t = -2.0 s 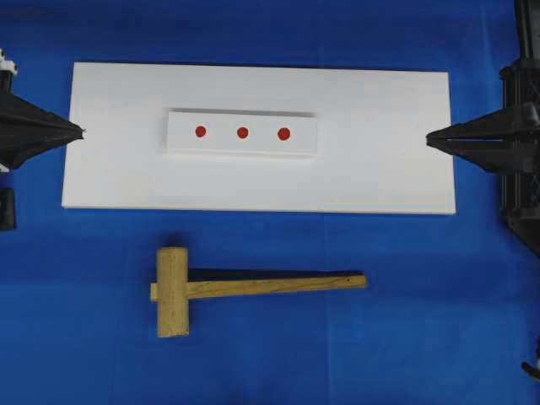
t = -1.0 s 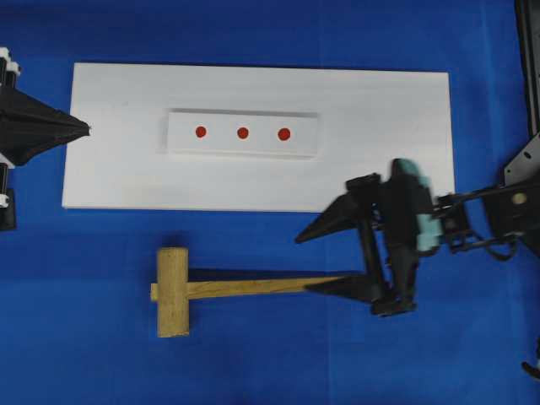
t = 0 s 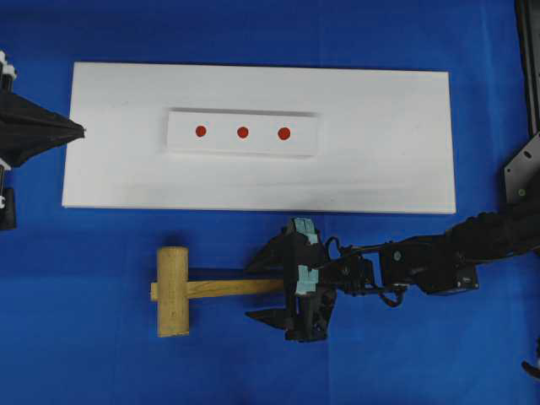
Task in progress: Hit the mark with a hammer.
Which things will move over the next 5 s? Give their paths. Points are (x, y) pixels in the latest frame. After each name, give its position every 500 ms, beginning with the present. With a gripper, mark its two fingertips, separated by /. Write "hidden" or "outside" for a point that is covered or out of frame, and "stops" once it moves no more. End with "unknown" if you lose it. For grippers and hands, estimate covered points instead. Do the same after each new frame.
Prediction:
wooden mallet hammer: (257, 289) (257, 286) (269, 276) (274, 238) (271, 185) (268, 142) (262, 134) stops
left gripper: (84, 129)/(84, 137) (84, 131)/(84, 139) (83, 131)/(83, 139) (82, 131)/(82, 140) (82, 132)/(82, 140) (81, 133)/(81, 140) (77, 130)/(77, 138) (77, 116)/(73, 150) (88, 109)/(81, 158) (120, 105)/(115, 155) (157, 104)/(155, 152)
right gripper: (244, 269)/(245, 314) (241, 272)/(240, 299) (250, 264)/(250, 285) (254, 226)/(255, 247) (250, 173)/(251, 194) (245, 129)/(248, 151) (237, 119)/(244, 142) (234, 120)/(242, 144) stops

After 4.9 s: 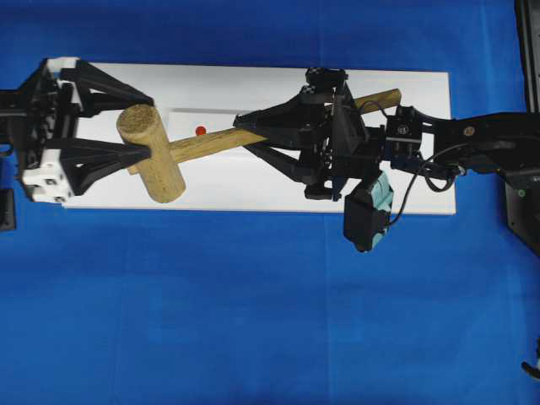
wooden mallet hammer: (259, 137) (260, 137) (261, 137) (258, 135) (254, 136) (253, 144) (254, 151) (255, 154) (256, 154) (276, 151) (310, 145)
left gripper: (154, 102)/(151, 153) (170, 109)/(168, 149) (174, 113)/(173, 146) (173, 115)/(174, 147) (172, 118)/(173, 153) (174, 126)/(173, 164) (177, 133)/(175, 171) (179, 136)/(177, 174) (181, 137)/(179, 175) (164, 133)/(160, 177) (133, 126)/(128, 178)
right gripper: (234, 121)/(242, 145) (234, 122)/(243, 146) (235, 122)/(243, 146) (237, 111)/(244, 147) (247, 115)/(254, 163) (247, 123)/(252, 172) (241, 132)/(242, 168) (237, 145)/(237, 163) (237, 147)/(237, 163) (259, 144)/(257, 160) (294, 139)/(291, 155)

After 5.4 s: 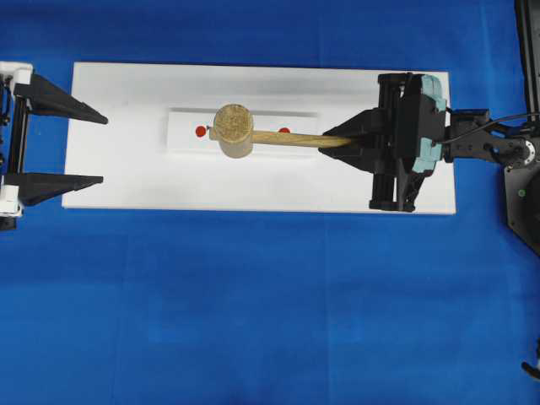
wooden mallet hammer: (336, 141) (318, 131) (300, 121) (283, 119) (282, 129) (312, 119) (328, 129) (346, 135) (382, 127) (376, 138) (371, 141)
right gripper: (322, 134)/(318, 150) (303, 124)/(299, 139) (284, 113)/(279, 129) (269, 112)/(264, 126) (273, 124)/(268, 138) (301, 113)/(294, 128) (318, 122)/(311, 137) (336, 128)/(330, 144) (370, 119)/(361, 137) (364, 131)/(357, 147) (359, 133)/(352, 148)

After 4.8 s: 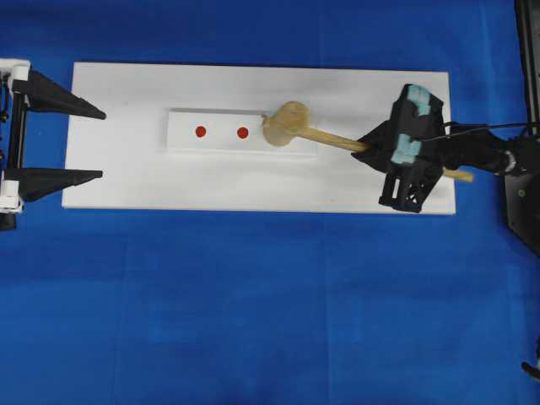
wooden mallet hammer: (367, 148) (377, 129) (324, 137) (270, 144) (268, 145) (268, 146) (268, 147) (268, 148) (263, 147) (254, 142) (252, 152)
left gripper: (105, 116)/(103, 174) (105, 116)/(102, 174) (105, 117)/(102, 175) (105, 117)/(102, 175) (136, 114)/(135, 169) (168, 110)/(169, 162) (188, 110)/(190, 156) (188, 115)/(190, 153) (183, 119)/(188, 150) (179, 137)/(185, 147) (181, 153)/(184, 159)
right gripper: (357, 140)/(351, 154) (363, 122)/(354, 138) (310, 129)/(303, 145) (256, 137)/(251, 153) (255, 138)/(249, 154) (254, 139)/(249, 155) (254, 140)/(249, 156) (254, 141)/(249, 157) (249, 132)/(246, 173) (245, 123)/(245, 171) (242, 133)/(245, 171)

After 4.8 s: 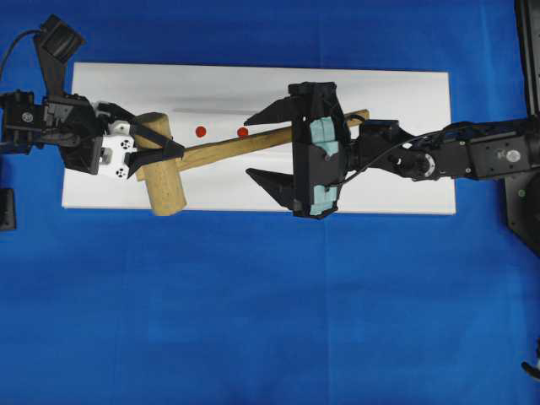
wooden mallet hammer: (252, 145) (251, 163) (251, 165) (283, 160) (316, 155) (334, 151) (341, 169) (334, 240) (293, 279) (258, 275) (257, 285)
left gripper: (181, 147)/(184, 153) (181, 163)/(185, 169) (181, 163)/(186, 170) (160, 153)/(166, 168) (138, 143)/(146, 165) (112, 130)/(118, 160) (111, 118)/(112, 169) (108, 112)/(109, 165) stops
right gripper: (244, 123)/(246, 171) (239, 147)/(244, 170) (238, 153)/(244, 174) (267, 149)/(271, 169) (297, 145)/(299, 164) (314, 141)/(314, 160) (320, 158)/(316, 178) (318, 227)/(316, 249) (283, 268)/(282, 288) (247, 265)/(246, 284) (250, 274)/(250, 294)

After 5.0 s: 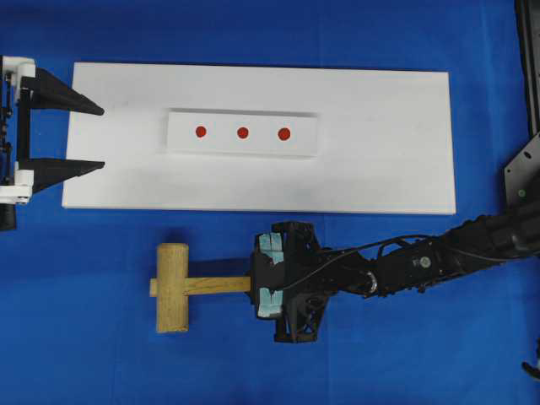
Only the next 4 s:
left gripper: (104, 111)/(105, 165) (105, 111)/(105, 164) (105, 111)/(105, 164) (105, 111)/(105, 164) (105, 110)/(105, 163) (100, 108)/(101, 161) (75, 111)/(75, 165) (59, 116)/(58, 170) (57, 121)/(55, 174)
right gripper: (250, 274)/(250, 294) (251, 274)/(251, 294) (248, 250)/(247, 298) (265, 207)/(260, 259) (287, 121)/(277, 171) (330, 90)/(319, 140) (389, 92)/(380, 144) (428, 101)/(422, 152) (435, 112)/(430, 162)

